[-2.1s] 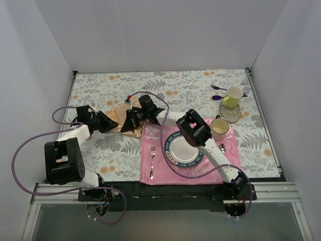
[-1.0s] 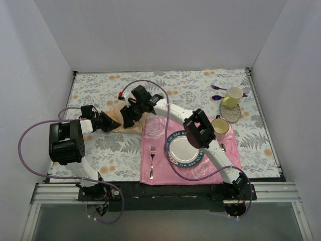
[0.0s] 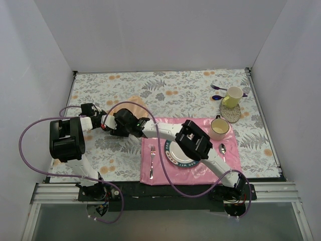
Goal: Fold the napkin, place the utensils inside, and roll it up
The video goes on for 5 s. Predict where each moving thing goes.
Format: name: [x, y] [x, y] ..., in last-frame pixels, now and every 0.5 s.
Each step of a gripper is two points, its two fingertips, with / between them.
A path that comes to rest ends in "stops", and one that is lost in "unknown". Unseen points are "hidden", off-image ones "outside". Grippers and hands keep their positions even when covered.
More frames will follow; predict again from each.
peach satin napkin: [128, 117] [126, 119] [125, 120] [131, 117] [131, 117] [131, 118] [131, 121] [130, 122] [129, 123] [127, 124] [126, 125]
robot's left gripper: [120, 125]/[121, 124] [116, 124]/[117, 122] [106, 118]/[110, 113] [111, 131]/[117, 123] [114, 129]/[118, 121] [117, 125]/[118, 123] [114, 124]/[115, 123] [113, 125]/[114, 124] [112, 126]/[113, 124] [109, 126]/[113, 121] [104, 124]/[110, 115]
robot's right gripper: [121, 131]/[122, 121] [119, 130]/[119, 130] [121, 130]/[121, 130] [123, 125]/[123, 125] [123, 125]/[123, 125] [124, 126]/[124, 126] [121, 127]/[126, 121] [115, 138]/[121, 125] [119, 134]/[123, 125] [119, 131]/[120, 129] [116, 132]/[117, 131]

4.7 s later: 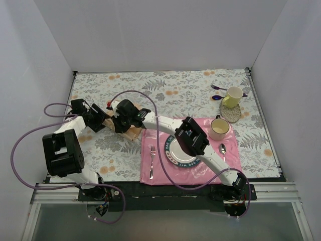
robot's left gripper: [105, 126]/[111, 117] [105, 129]/[112, 118] [109, 128]/[116, 119] [111, 125]/[115, 121] [112, 124]/[116, 120] [113, 124]/[116, 120] [112, 124]/[116, 120] [107, 127]/[114, 119] [109, 128]/[117, 118] [112, 122]/[117, 116] [112, 122]/[116, 117]
robot's right gripper: [116, 131]/[118, 130] [117, 130]/[118, 131] [117, 131]/[117, 131] [117, 130]/[122, 128] [114, 136]/[121, 123] [117, 137]/[122, 124] [120, 131]/[122, 126] [118, 129]/[119, 127] [122, 126]/[122, 126] [122, 126]/[123, 126] [122, 127]/[128, 121]

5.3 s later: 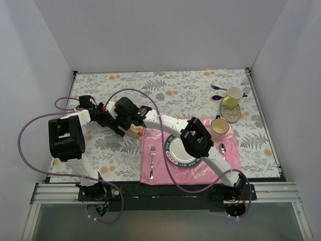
robot's left gripper: [113, 122]/[117, 117] [113, 122]/[117, 117] [112, 122]/[117, 115] [106, 125]/[113, 116] [110, 128]/[116, 117] [110, 122]/[115, 114] [110, 120]/[114, 115] [111, 119]/[114, 115] [111, 119]/[114, 116] [111, 120]/[114, 115] [105, 124]/[113, 114]
robot's right gripper: [117, 133]/[123, 121] [122, 134]/[126, 121] [124, 129]/[125, 125] [122, 127]/[123, 126] [123, 128]/[123, 128] [123, 128]/[123, 128] [124, 127]/[125, 127] [119, 132]/[126, 122] [116, 136]/[123, 123] [118, 134]/[122, 128] [121, 128]/[122, 126]

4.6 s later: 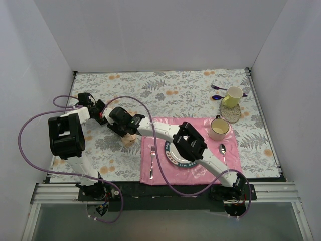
robot's left gripper: [110, 120]/[115, 114] [104, 124]/[113, 114] [110, 123]/[118, 114] [111, 121]/[119, 112] [113, 120]/[117, 115] [113, 120]/[117, 116] [114, 120]/[117, 117] [114, 120]/[117, 117] [112, 123]/[119, 115] [112, 125]/[119, 116] [115, 123]/[121, 116]
robot's right gripper: [119, 132]/[122, 128] [121, 127]/[123, 126] [123, 127]/[124, 127] [123, 126]/[124, 127] [122, 126]/[126, 126] [119, 130]/[128, 121] [118, 134]/[125, 121] [118, 135]/[124, 125] [122, 129]/[123, 127] [126, 127]/[126, 126] [126, 129]/[127, 129]

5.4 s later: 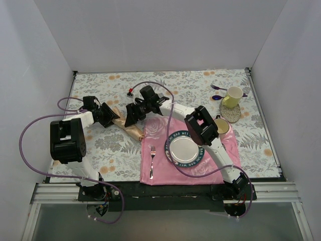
robot's left gripper: [115, 122]/[119, 117] [115, 121]/[119, 116] [115, 121]/[120, 115] [114, 120]/[120, 114] [109, 119]/[117, 111] [116, 120]/[123, 112] [117, 117]/[124, 111] [117, 117]/[123, 111] [117, 117]/[123, 112] [116, 118]/[124, 110] [108, 116]/[116, 106]
robot's right gripper: [125, 126]/[131, 122] [124, 131]/[132, 120] [124, 134]/[131, 121] [128, 131]/[132, 125] [127, 126]/[129, 125] [128, 126]/[130, 125] [128, 127]/[131, 126] [126, 125]/[135, 118] [122, 131]/[130, 119] [125, 130]/[132, 118] [125, 126]/[131, 121]

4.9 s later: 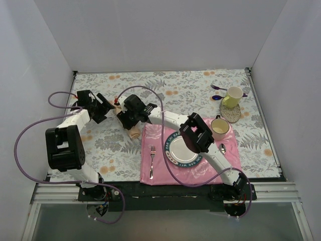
robot's left gripper: [107, 117]/[115, 107] [117, 118]/[124, 109] [113, 116]/[121, 107] [117, 114]/[121, 109] [117, 121]/[121, 116] [115, 125]/[120, 119] [114, 126]/[119, 120] [113, 114]/[118, 108] [117, 114]/[121, 107] [118, 118]/[123, 111] [119, 118]/[124, 111]
robot's right gripper: [125, 127]/[131, 121] [128, 123]/[133, 119] [126, 127]/[133, 120] [136, 121]/[145, 116] [131, 120]/[140, 113] [123, 126]/[133, 117] [124, 125]/[133, 116] [123, 131]/[133, 120] [125, 128]/[132, 120] [126, 128]/[133, 120] [127, 126]/[132, 122]

